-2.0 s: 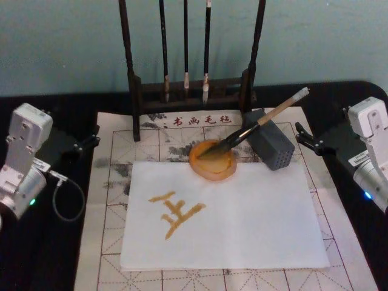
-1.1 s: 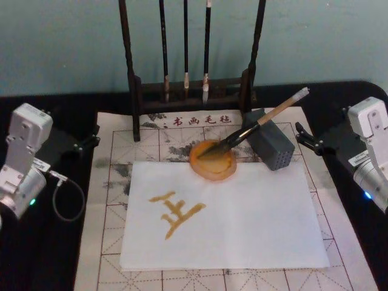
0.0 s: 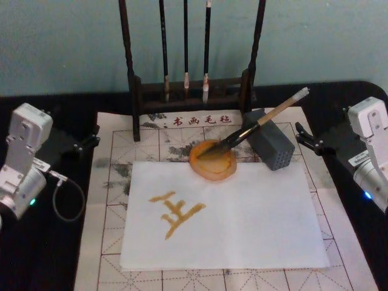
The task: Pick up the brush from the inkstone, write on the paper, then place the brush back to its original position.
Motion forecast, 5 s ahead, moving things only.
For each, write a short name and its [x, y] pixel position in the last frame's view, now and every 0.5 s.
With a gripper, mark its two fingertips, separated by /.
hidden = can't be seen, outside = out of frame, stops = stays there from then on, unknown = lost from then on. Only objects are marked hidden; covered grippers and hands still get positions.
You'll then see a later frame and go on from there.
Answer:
robot's right gripper: [299, 123]/[334, 104] [297, 124]/[332, 106] [292, 118]/[325, 108] [288, 108]/[315, 113] [277, 103]/[299, 116] [269, 99]/[289, 115] [264, 94]/[283, 112] [265, 94]/[282, 113] [266, 91]/[284, 111] [267, 92]/[283, 110] [271, 97]/[279, 105]

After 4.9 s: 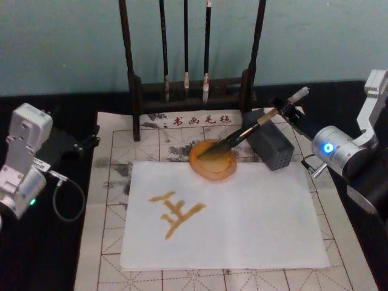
large wooden-handled calligraphy brush: [251, 126] [251, 125] [251, 120] [252, 113] [253, 110] [255, 107] [259, 103] [262, 99] [259, 106] [253, 121] [240, 126]
robot's right gripper: [270, 96]/[280, 106] [274, 100]/[278, 104] [274, 98]/[278, 102] [274, 84]/[278, 88] [271, 82]/[276, 84] [273, 80]/[278, 83] [280, 75]/[284, 77] [282, 66]/[287, 67] [275, 74]/[280, 74] [263, 92]/[269, 91] [251, 101]/[257, 99]

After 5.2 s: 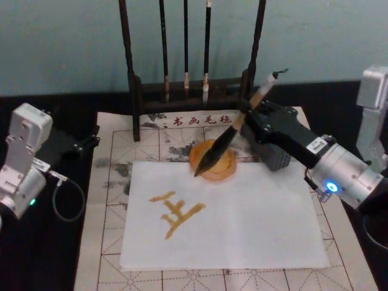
large wooden-handled calligraphy brush: [235, 127] [213, 121] [196, 123] [190, 126] [183, 128] [179, 130] [185, 130] [196, 122] [211, 109] [233, 97] [257, 96]
robot's right gripper: [243, 100]/[249, 97] [221, 93]/[226, 90] [202, 96]/[207, 92] [190, 99]/[196, 95] [184, 103]/[189, 100] [182, 105]/[187, 102] [186, 106]/[192, 102] [195, 104]/[201, 100] [208, 91]/[213, 87] [249, 63]/[255, 62] [277, 67]/[282, 68]

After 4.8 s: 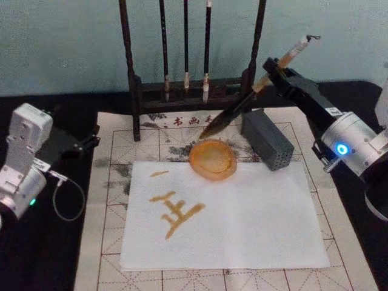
large wooden-handled calligraphy brush: [253, 92] [264, 104] [260, 110] [254, 118] [253, 121] [252, 123] [252, 124] [252, 124] [254, 126] stops
robot's right gripper: [270, 61]/[275, 61] [283, 75]/[287, 76] [280, 82]/[284, 84] [275, 89]/[279, 92] [274, 94]/[278, 97] [274, 97]/[278, 100] [275, 98]/[279, 101] [275, 97]/[279, 101] [270, 93]/[281, 104] [267, 90]/[285, 107] [268, 90]/[286, 108]

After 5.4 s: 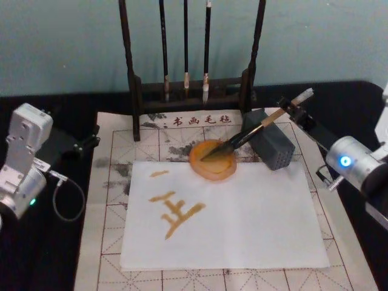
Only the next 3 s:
robot's right gripper: [277, 96]/[295, 114] [288, 107]/[310, 119] [272, 134]/[302, 128] [265, 150]/[298, 135] stops

